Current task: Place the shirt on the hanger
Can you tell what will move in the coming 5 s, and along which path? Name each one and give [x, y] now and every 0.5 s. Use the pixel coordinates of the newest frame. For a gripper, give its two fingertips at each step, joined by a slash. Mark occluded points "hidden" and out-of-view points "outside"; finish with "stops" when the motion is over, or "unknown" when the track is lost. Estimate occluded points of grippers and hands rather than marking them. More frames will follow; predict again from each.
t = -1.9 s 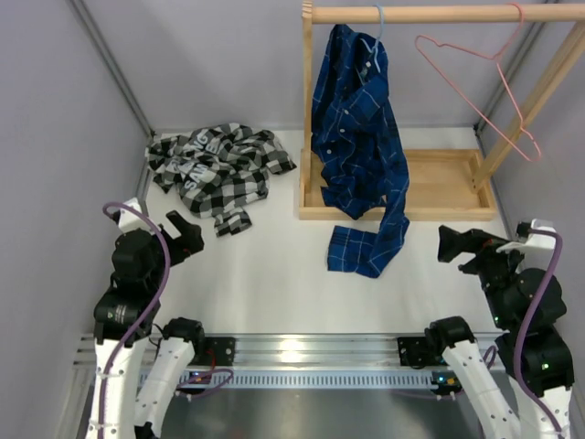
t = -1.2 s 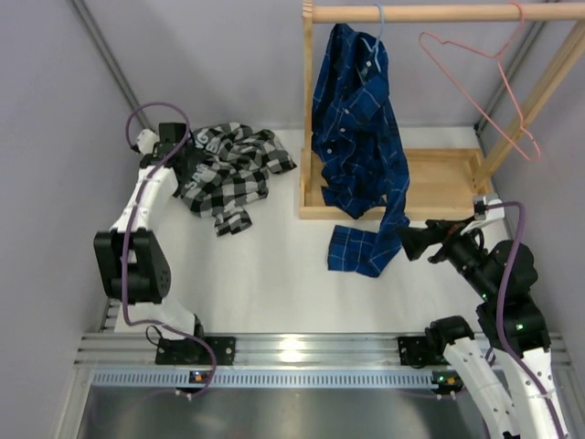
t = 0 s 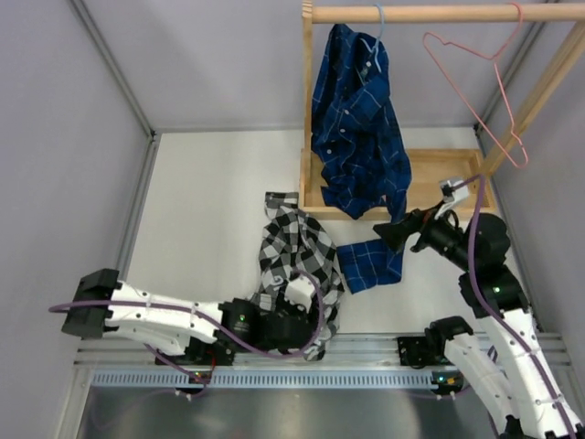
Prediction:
black and white checkered shirt: [294, 284] [294, 284] [294, 284] [294, 284] [300, 268] [310, 252] [325, 258] [330, 273] [332, 282] [333, 284] [336, 277]
robot's left gripper: [299, 310]/[317, 322] [237, 270]/[270, 262] [183, 257]/[209, 233] [177, 258]/[202, 234] [205, 242]/[236, 231] [258, 200]/[292, 208] [292, 200]/[305, 205] [318, 202]/[319, 203] [339, 221]/[339, 221] [339, 220]/[340, 221] [301, 187]/[333, 204]
robot's right gripper: [375, 225]/[399, 216] [310, 238]/[330, 218] [266, 285]/[275, 265] [267, 303]/[269, 300] [282, 236]/[283, 235] [317, 189]/[318, 188] [351, 215]/[351, 215] [351, 247]/[374, 215] [332, 237]/[350, 211] [334, 232]/[345, 220] [353, 212]/[354, 211]

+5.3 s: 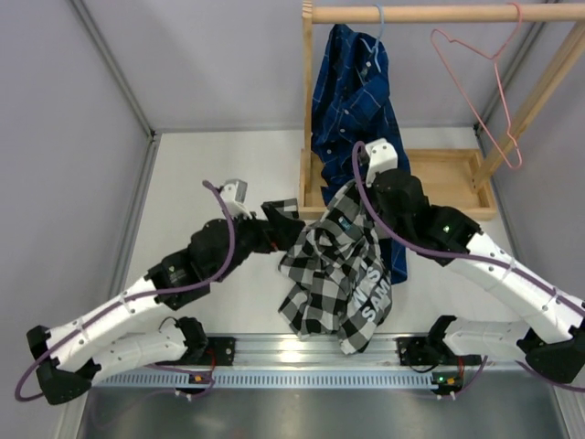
black and white checkered shirt: [338, 273] [337, 267] [327, 244] [294, 173] [284, 196] [283, 245] stops
robot's left gripper: [276, 224]/[304, 223] [302, 246]/[321, 237] [310, 244]/[310, 244] [253, 70]/[253, 70] [281, 222]/[281, 222] [283, 240]/[283, 240] [293, 243]/[293, 243] [281, 243]/[301, 249] [291, 246]/[305, 250] [295, 244]/[295, 244] [293, 253]/[293, 253]
robot's right gripper: [366, 192]/[367, 192] [354, 190]/[354, 189] [352, 189]/[353, 189] [358, 147]/[358, 146] [340, 253]/[343, 251] [339, 263]/[357, 239] [309, 259]/[317, 239] [314, 237]/[315, 236] [313, 227]/[313, 226] [311, 228]/[315, 224] [382, 166]/[426, 150]

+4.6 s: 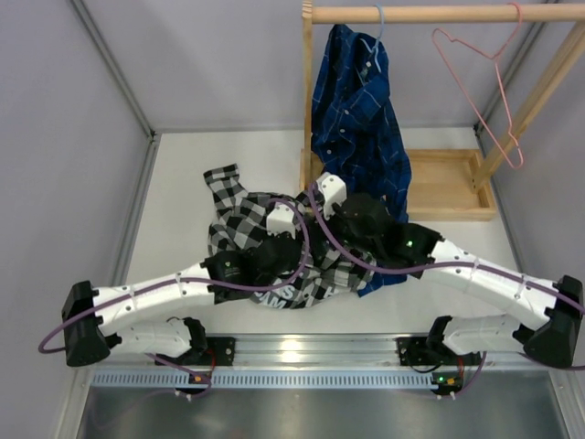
pink wire hanger: [486, 84] [486, 84] [486, 84] [483, 82] [484, 82] [483, 82] [481, 78] [484, 70] [485, 79] [467, 149] [416, 210]
robot's left gripper: [295, 244]/[296, 244] [293, 258]/[293, 258] [294, 270]/[294, 270] [294, 271]/[294, 271] [294, 271]/[294, 271] [294, 271]/[294, 271] [292, 269]/[292, 269] [291, 268]/[291, 268] [289, 258]/[289, 258] [278, 233]/[279, 233] [279, 227]/[279, 227]
robot's right gripper: [304, 237]/[329, 214] [442, 127]/[496, 122] [468, 116]/[514, 115] [472, 114]/[487, 114] [471, 124]/[476, 124] [479, 123]/[480, 123] [479, 116]/[479, 116] [483, 102]/[484, 102] [489, 109]/[490, 109] [474, 196]/[475, 196] [433, 254]/[433, 253]

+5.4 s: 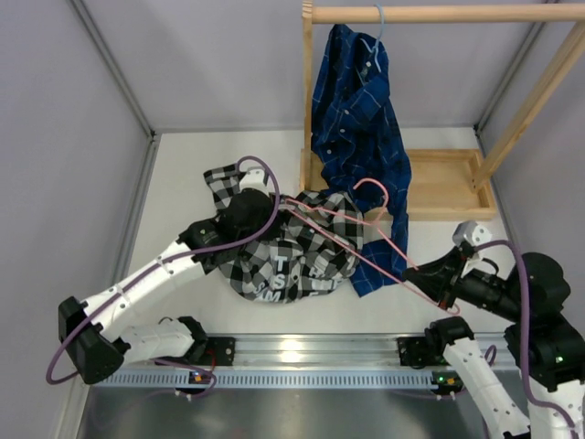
black and white checkered shirt: [283, 240] [284, 241] [282, 238] [280, 235] [278, 234] [277, 229] [279, 236] [280, 242] [279, 246] [279, 249] [279, 252]
pink wire hanger: [371, 243] [357, 247] [329, 237] [314, 232] [314, 227] [324, 229] [325, 245] [323, 261] [322, 266] [321, 265] [310, 249]
robot's left gripper: [278, 222]/[278, 222] [291, 230]/[291, 230] [314, 236]/[314, 236] [298, 228]/[298, 228] [273, 196]/[301, 219] [298, 177]/[312, 216] [303, 199]/[305, 243] [304, 225]/[303, 258] [306, 243]/[304, 259] [305, 257]/[304, 258] [299, 247]/[299, 248]
robot's right gripper: [402, 271]/[402, 270] [384, 271]/[384, 270] [353, 270]/[353, 270] [332, 246]/[332, 246] [327, 246]/[327, 245] [338, 247]/[338, 246] [344, 267]/[345, 266] [345, 283]/[345, 282] [347, 286]/[347, 285] [348, 283]/[348, 283] [373, 258]/[393, 232]

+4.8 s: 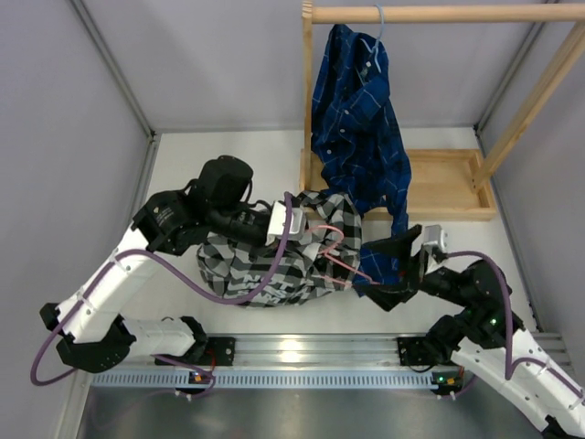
black and white checkered shirt: [279, 252] [280, 252] [281, 253] [281, 253] [279, 253] [282, 254] [282, 254] [278, 253] [298, 232] [297, 233] [305, 265]
pink wire hanger: [320, 264] [294, 224] [292, 216] [293, 217] [288, 221] [284, 239] [284, 241] [280, 221] [318, 183] [313, 186] [330, 252]
robot's left gripper: [303, 255]/[303, 256] [278, 224]/[278, 225] [274, 221]/[275, 222] [277, 223]/[278, 223] [267, 229]/[268, 230] [262, 252]/[263, 252] [261, 258]/[262, 259] [259, 232]/[259, 232] [301, 187]/[302, 187] [290, 189]/[290, 190] [311, 251]/[311, 252]
robot's right gripper: [353, 282]/[362, 245] [381, 248]/[401, 237] [333, 241]/[342, 237] [330, 233]/[331, 232] [346, 224]/[347, 224] [357, 212]/[357, 212] [355, 198]/[356, 198] [345, 209]/[345, 209] [320, 230]/[320, 229] [345, 253]/[351, 244] [390, 263]/[398, 239]

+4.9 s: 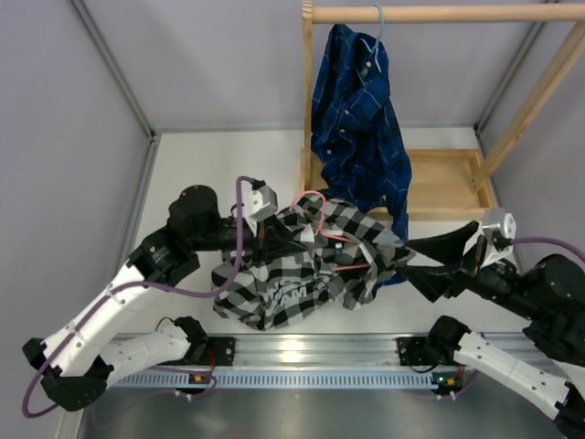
black and white checkered shirt: [303, 263] [316, 274] [322, 280] [320, 269] [332, 266] [325, 255] [336, 246] [355, 253] [356, 273] [356, 277] [349, 283]
pink wire hanger: [329, 249] [341, 275] [347, 283] [362, 257] [399, 236] [399, 232] [404, 213] [398, 207] [391, 233] [385, 240] [379, 256]
robot's left gripper: [306, 246]/[306, 246] [322, 272]/[321, 273] [323, 275]/[322, 277] [239, 202]/[263, 239] [246, 233]/[262, 253] [226, 207]/[226, 207] [214, 205]/[241, 200] [266, 152]/[291, 196] [336, 206]/[335, 243] [342, 237]/[342, 239] [335, 249]/[335, 250]
robot's right gripper: [394, 264]/[403, 242] [336, 260]/[339, 241] [328, 258]/[328, 257] [352, 232]/[352, 231] [386, 208]/[387, 206] [403, 208]/[404, 207] [400, 193]/[400, 192] [391, 178]/[392, 176] [383, 208]/[384, 207] [376, 216]/[376, 215] [389, 240]/[397, 219]

